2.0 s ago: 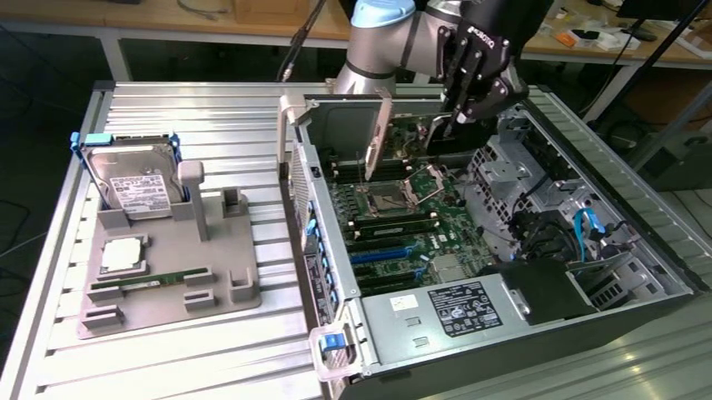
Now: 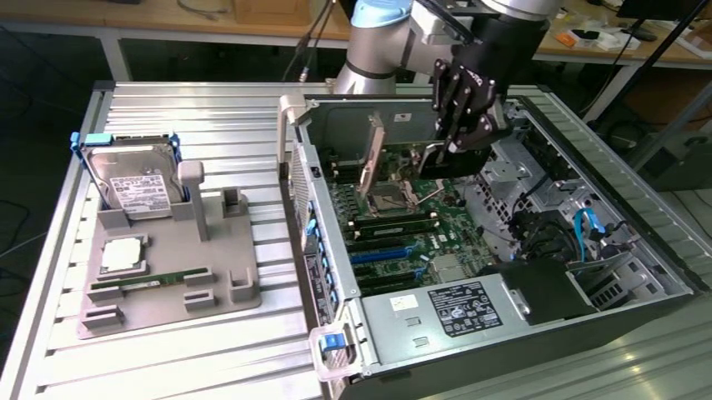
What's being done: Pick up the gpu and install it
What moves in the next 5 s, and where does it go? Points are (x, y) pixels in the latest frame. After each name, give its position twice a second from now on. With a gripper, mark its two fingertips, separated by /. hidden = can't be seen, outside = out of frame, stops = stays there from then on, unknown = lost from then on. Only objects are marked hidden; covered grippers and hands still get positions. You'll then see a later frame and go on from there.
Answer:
graphics card with metal bracket: (425, 160) (422, 166) (421, 169) (418, 176) (416, 185) (417, 192) (416, 199) (412, 204) (408, 210) (405, 215) (403, 219)
gripper: (440, 145)/(446, 154) (437, 151)/(442, 161) (436, 155)/(441, 164) (431, 160)/(436, 169) (430, 167)/(436, 177) (431, 175)/(437, 185) (432, 182)/(437, 192) (426, 187)/(431, 197) (423, 192)/(428, 202) (421, 198)/(426, 208) (418, 204)/(423, 214)

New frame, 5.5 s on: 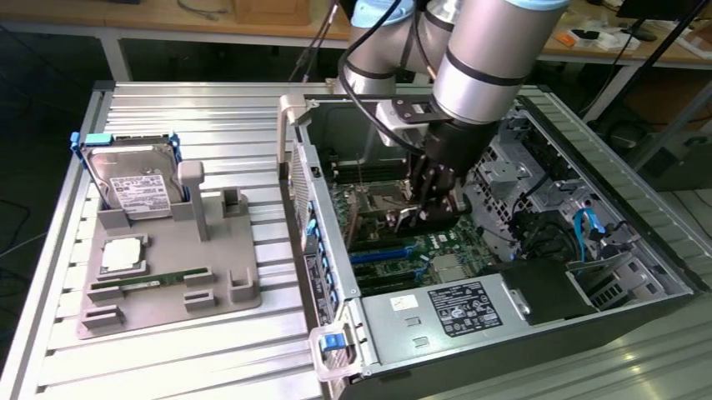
graphics card with metal bracket: (400, 223) (397, 227) (394, 230) (391, 232) (390, 233) (388, 233) (387, 233) stops
gripper: (416, 208)/(420, 218) (409, 212)/(413, 223) (407, 215)/(411, 226) (405, 217)/(410, 228) (402, 219)/(407, 229) (402, 219)/(406, 229) (401, 219)/(405, 229) (401, 219)/(405, 229) (400, 220)/(404, 230) (396, 221)/(400, 232) (395, 223)/(399, 233)

